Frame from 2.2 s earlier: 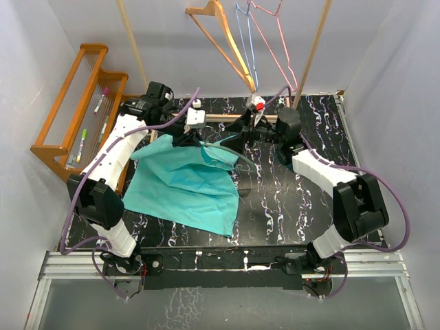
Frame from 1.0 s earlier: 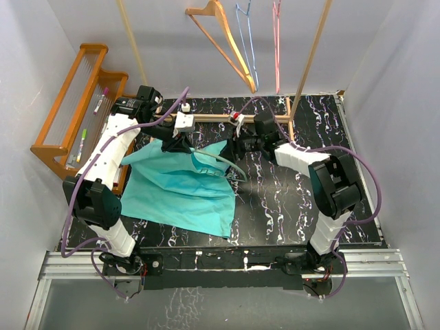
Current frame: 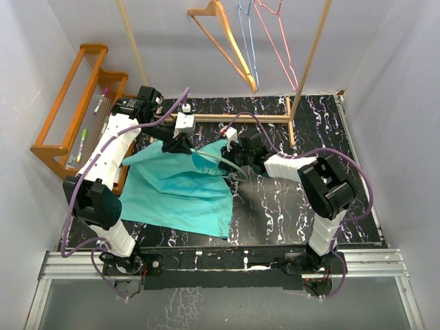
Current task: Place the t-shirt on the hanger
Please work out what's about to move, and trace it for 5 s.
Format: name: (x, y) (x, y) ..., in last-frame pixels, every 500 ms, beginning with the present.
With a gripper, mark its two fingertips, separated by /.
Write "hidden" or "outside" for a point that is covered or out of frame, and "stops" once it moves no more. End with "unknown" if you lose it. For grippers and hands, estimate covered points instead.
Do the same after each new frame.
pale green hanger: (186, 162) (189, 158) (191, 155) (191, 157) (193, 151) (192, 155) (191, 163) (190, 167) (190, 155) (188, 151) (185, 147)
robot's left gripper: (194, 150)/(193, 153) (192, 147)/(192, 150) (190, 143)/(191, 146) (188, 145)/(188, 149) (190, 139)/(191, 142) (188, 131)/(189, 134) (188, 139)/(188, 140) (186, 149)/(187, 150) (184, 132)/(185, 133) (178, 129)/(179, 130) (172, 124)/(172, 125)
robot's right gripper: (218, 166)/(220, 165) (228, 164)/(229, 163) (233, 163)/(234, 162) (234, 165)/(235, 164) (232, 164)/(233, 163) (225, 162)/(226, 162) (220, 161)/(220, 161) (219, 162)/(220, 162) (222, 162)/(223, 162) (227, 158)/(228, 158) (232, 153)/(233, 152)

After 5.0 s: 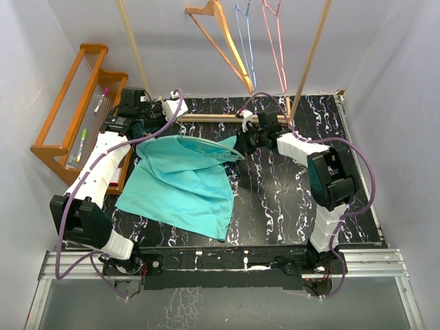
teal t-shirt: (180, 186) (180, 182) (180, 181) (180, 180) (180, 178) (180, 180) (182, 178) (184, 176) stops
pale green hanger: (185, 147) (184, 139) (183, 137) (183, 135) (185, 129) (183, 135) (184, 132) (188, 128) (188, 125) stops
robot's left gripper: (171, 123)/(172, 124) (170, 111)/(170, 112) (166, 109)/(167, 110) (166, 107)/(166, 108) (167, 96)/(168, 97) (167, 108)/(167, 108) (166, 102)/(167, 103) (174, 96)/(174, 97) (171, 87)/(172, 88) stops
robot's right gripper: (232, 153)/(233, 152) (233, 156)/(233, 155) (233, 155)/(233, 154) (233, 156)/(234, 155) (233, 156)/(234, 156) (234, 156)/(235, 156) (235, 153)/(235, 152) (238, 149)/(239, 148) (239, 147)/(240, 146) stops

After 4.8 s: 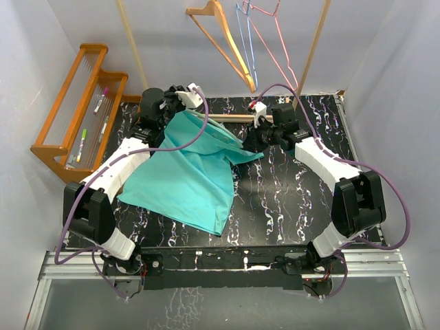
teal t-shirt: (186, 173) (187, 173) (190, 178) (190, 177) (192, 177) (192, 177) (193, 176) (194, 175) (195, 177) stops
pale green hanger: (190, 124) (191, 124) (198, 130) (198, 127) (199, 127) (199, 133) (198, 129) (198, 129) (198, 130) (200, 130) (202, 129)
robot's left gripper: (173, 87)/(174, 88) (173, 83)/(174, 84) (180, 92)/(181, 93) (180, 83)/(180, 84) (181, 83)/(181, 84) (182, 88)/(182, 89) (187, 86)/(187, 87) (190, 83)/(190, 84) (191, 91)/(191, 91) (192, 86)/(192, 86) (196, 84)/(196, 84)
robot's right gripper: (241, 147)/(242, 147) (242, 146)/(243, 145) (244, 148)/(245, 147) (244, 148)/(245, 147) (244, 147)/(245, 146) (245, 146)/(246, 145) (246, 149)/(247, 148) (248, 149)/(249, 149) (251, 147)/(252, 146) (252, 143)/(253, 143) (255, 145)/(256, 145)

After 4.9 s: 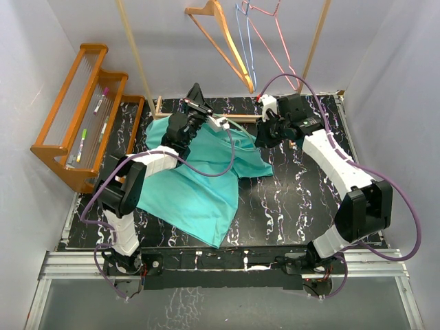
teal t-shirt: (197, 177) (201, 179) (201, 179) (198, 178) (197, 178) (199, 183) (203, 186) (204, 187) stops
pale green hanger: (201, 129) (208, 130) (204, 131) (203, 130) (203, 131) (203, 140) (205, 145) (206, 150) (206, 159) stops
robot's left gripper: (196, 84)/(196, 84) (197, 87)/(197, 87) (198, 91)/(197, 92) (203, 93)/(202, 93) (208, 100)/(208, 100) (205, 116)/(205, 117) (222, 124)/(222, 125) (227, 132)/(227, 133) (178, 118)/(182, 123) (175, 138)/(184, 142) (177, 152)/(183, 157)
robot's right gripper: (255, 145)/(256, 144) (258, 145)/(259, 144) (254, 145)/(255, 144) (253, 151)/(254, 151) (256, 151)/(257, 150) (261, 142)/(262, 142) (259, 137)/(260, 137) (250, 131)/(252, 131) (252, 137)/(253, 136) (254, 137)/(255, 136) (255, 139)/(256, 138)

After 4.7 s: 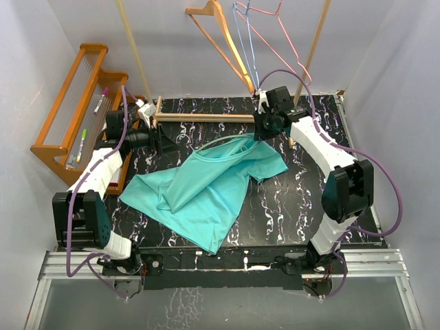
teal t-shirt: (204, 190) (204, 190) (204, 190) (205, 190) (201, 189) (197, 186) (196, 184) (200, 185) (203, 184) (198, 183) (196, 181)
pale green hanger: (206, 161) (206, 161) (205, 160) (204, 158) (199, 154) (195, 145) (197, 140) (197, 139) (201, 139) (199, 136) (198, 133)
robot's left gripper: (175, 144)/(182, 148) (182, 155)/(188, 161) (187, 160)/(193, 165) (192, 162)/(192, 163) (184, 149)/(185, 150) (181, 138)/(183, 140) (183, 132)/(184, 133) (183, 132)/(184, 134) (191, 129)/(192, 131) (189, 120)/(190, 121) (189, 115)/(190, 117)
robot's right gripper: (255, 139)/(256, 139) (255, 139)/(256, 138) (255, 139)/(256, 138) (256, 137)/(257, 137) (256, 141)/(258, 141) (257, 143)/(258, 143) (259, 143)/(260, 142) (260, 140)/(262, 139) (259, 141)/(260, 141) (259, 148)/(260, 148) (259, 154)/(260, 154)

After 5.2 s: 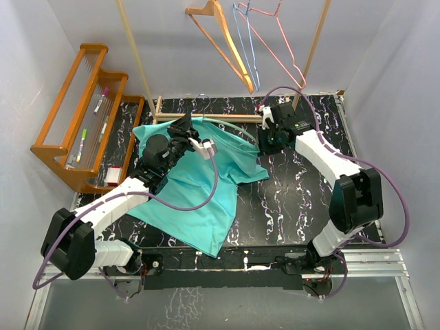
teal t-shirt: (196, 181) (198, 180) (201, 179) (203, 179) (211, 181) (212, 179) (214, 177) (215, 177) (215, 179) stops
pale green hanger: (198, 132) (199, 131) (201, 131) (202, 130) (204, 133) (208, 133) (211, 128) (211, 129) (213, 132) (214, 135) (214, 137)
robot's left gripper: (189, 114)/(190, 116) (186, 117)/(187, 118) (188, 122)/(188, 123) (193, 114)/(194, 116) (192, 122)/(193, 124) (198, 126)/(199, 128) (203, 113)/(204, 116) (202, 109)/(203, 111) (204, 108)/(204, 110) (202, 118)/(203, 120) (206, 125)/(207, 127)
robot's right gripper: (259, 155)/(260, 154) (262, 151)/(264, 151) (263, 146)/(264, 145) (252, 138)/(253, 137) (247, 127)/(249, 127) (242, 124)/(243, 123) (239, 118)/(240, 118) (240, 115)/(241, 114) (234, 122)/(236, 121) (231, 124)/(247, 115) (228, 133)/(236, 121)

